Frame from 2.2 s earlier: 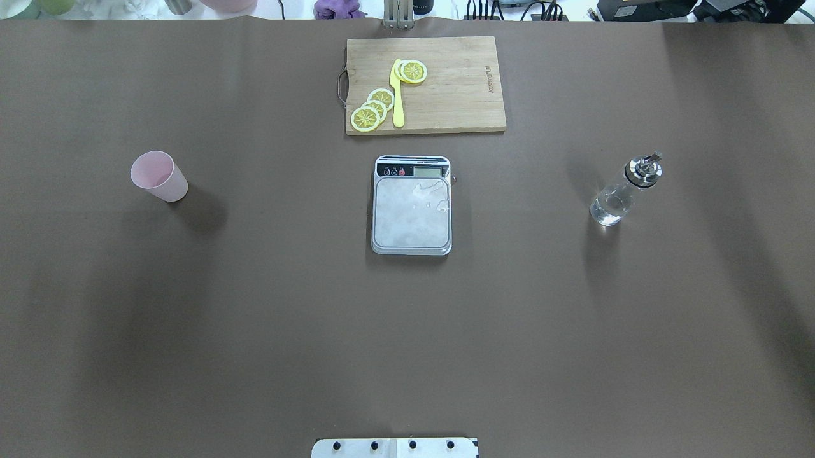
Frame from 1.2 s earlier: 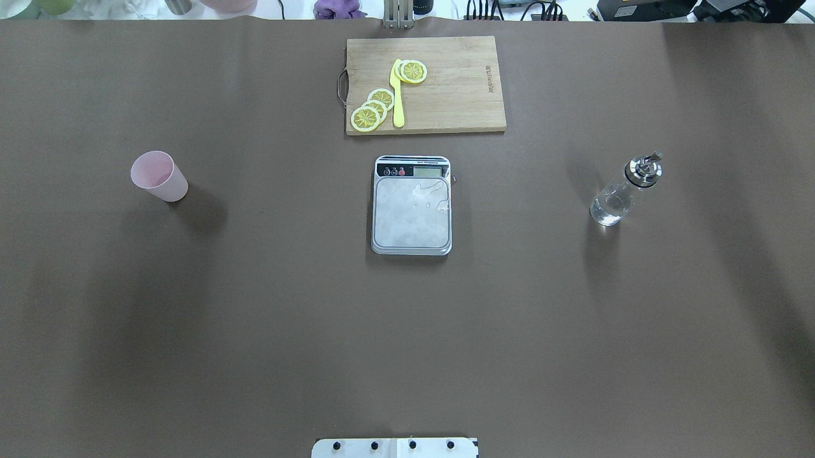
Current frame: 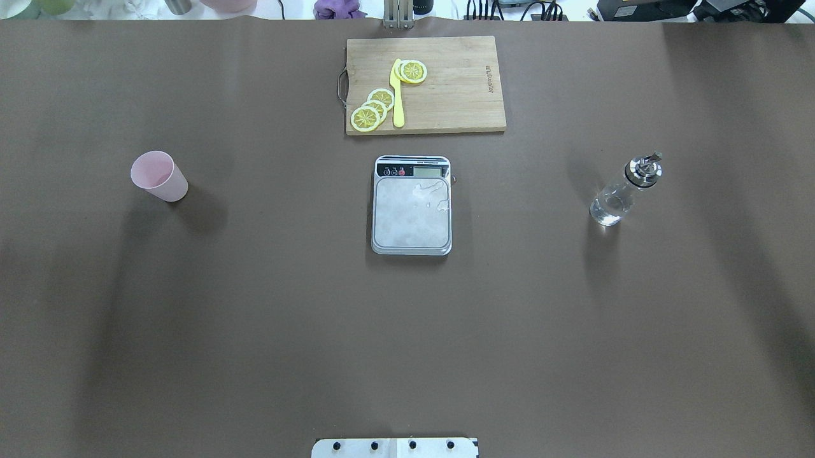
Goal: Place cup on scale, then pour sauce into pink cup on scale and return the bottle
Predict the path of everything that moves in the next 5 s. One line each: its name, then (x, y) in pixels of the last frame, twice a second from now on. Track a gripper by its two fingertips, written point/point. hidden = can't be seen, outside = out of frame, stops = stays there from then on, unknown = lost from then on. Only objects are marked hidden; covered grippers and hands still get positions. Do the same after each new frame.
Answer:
pink plastic cup: (159, 177) (159, 177) (159, 177) (159, 177) (159, 177) (159, 177) (159, 177) (163, 175) (197, 163) (274, 162) (362, 177)
robot's left gripper: outside outside outside outside (16, 114)/(55, 125) (90, 152)/(128, 156) (125, 160)/(155, 163) (141, 165)/(145, 165) (161, 150)/(162, 150) (249, 150)/(250, 150) (345, 170)/(346, 170)

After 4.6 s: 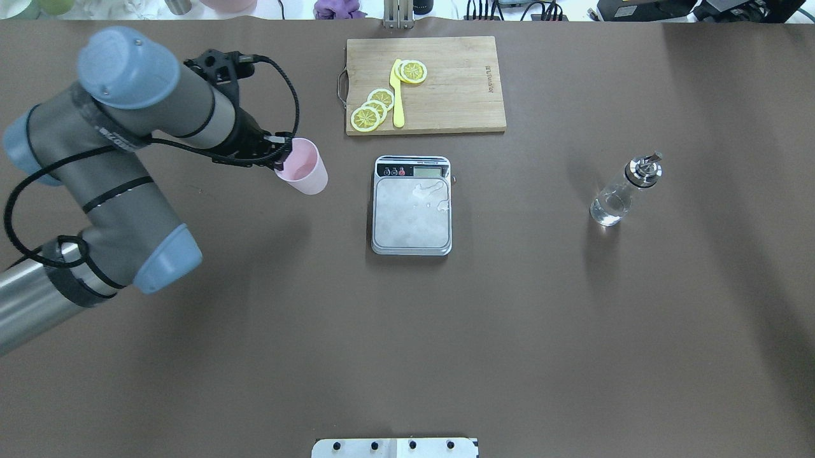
pink plastic cup: (301, 165) (385, 182) (409, 193) (413, 196) stops
robot's left gripper: (277, 155)/(278, 155) (363, 170)/(364, 170) (391, 177)/(393, 177) (393, 185)/(394, 184) (394, 185)/(395, 184) (368, 171)/(410, 169) (228, 126)/(281, 137) (26, 86)/(78, 112) outside outside outside
robot's right gripper: outside outside outside outside outside outside outside (801, 171)/outside (750, 197)/(774, 164) (705, 204)/(723, 167) (657, 200)/(676, 164)

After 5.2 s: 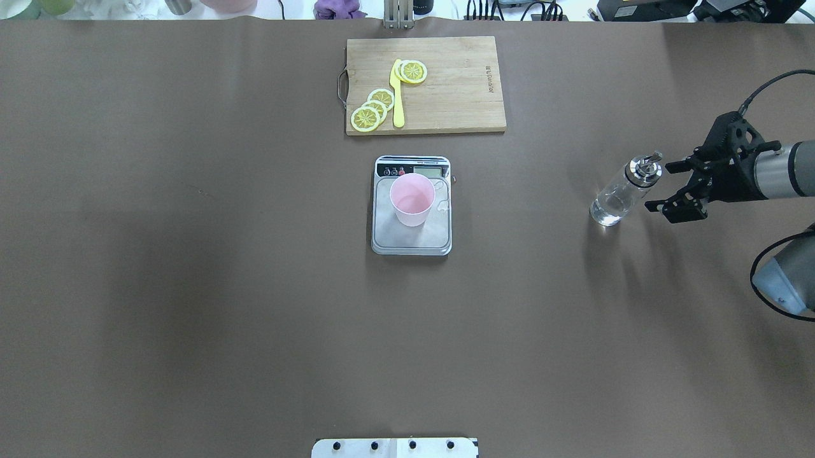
clear glass bottle with metal spout: (625, 191) (625, 191) (625, 191) (625, 191) (625, 191) (625, 191) (625, 191) (625, 191) (627, 185) (629, 179) (634, 176)
robot's right gripper: (646, 205)/(665, 170) (624, 213)/(642, 178) (619, 214)/(637, 179) (617, 216)/(636, 181) (614, 220)/(632, 185) (607, 223)/(625, 188) (605, 222)/(622, 187) (604, 218)/(622, 184) (603, 210)/(616, 186) (607, 200)/(620, 176) (611, 199)/(625, 176)

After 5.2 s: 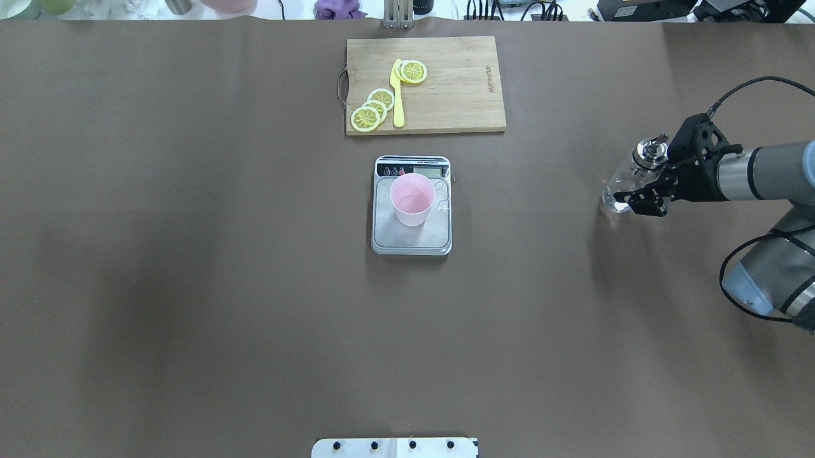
clear glass bottle with metal spout: (635, 174) (624, 161) (612, 148) (597, 146) (581, 169) (566, 183) hidden hidden hidden hidden (507, 184)
robot's right gripper: (615, 196)/(630, 173) (608, 175)/(625, 154) (598, 160)/(618, 140) (582, 172)/(604, 149) (574, 191)/(596, 162) (563, 203)/(582, 172) (559, 212)/(575, 178) (554, 223)/(568, 188) (538, 218)/(550, 181) (528, 213)/(538, 176) (518, 205)/(528, 167)

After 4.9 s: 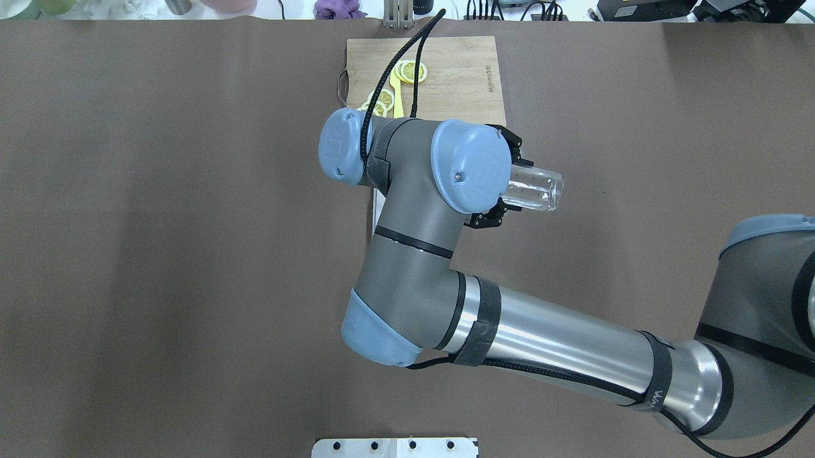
clear glass bottle with metal spout: (506, 184) (516, 183) (523, 182) (526, 181) (529, 180) (530, 179) (527, 178) (521, 177) hidden hidden hidden
robot's right gripper: (518, 206)/(528, 168) (529, 204)/(538, 164) (541, 204)/(549, 164) (548, 204)/(556, 163) (549, 203)/(557, 161) (548, 203)/(556, 161) (546, 202)/(555, 161) (534, 199)/(543, 158) (541, 199)/(553, 160) (549, 190)/(565, 154) (560, 164)/(580, 129)

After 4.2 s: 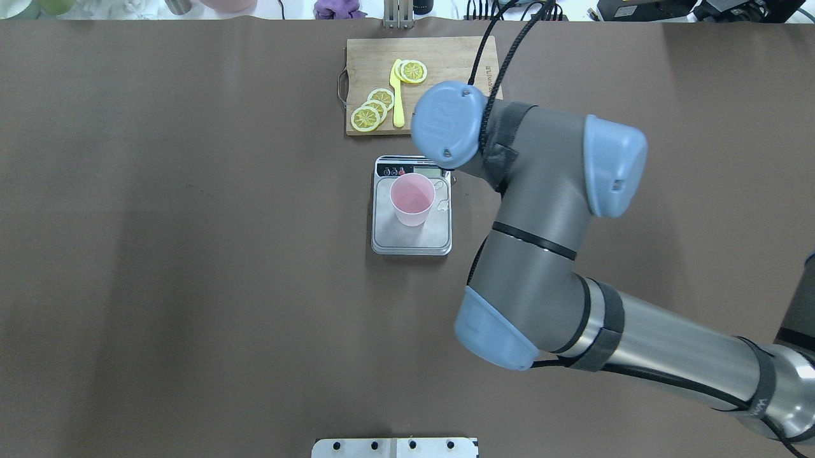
clear glass bottle with metal spout: hidden hidden hidden (585, 117) (598, 138) (606, 152) (611, 163) (616, 175) (614, 181) (612, 185) (611, 188)
robot's right gripper: (544, 195)/(558, 158) (554, 181)/(572, 145) (565, 154)/(585, 119) (575, 153)/(594, 120) (584, 169)/(602, 138) (588, 179)/(603, 151) (589, 188)/(604, 163) (595, 197)/(610, 174) (594, 202)/(608, 179) stops

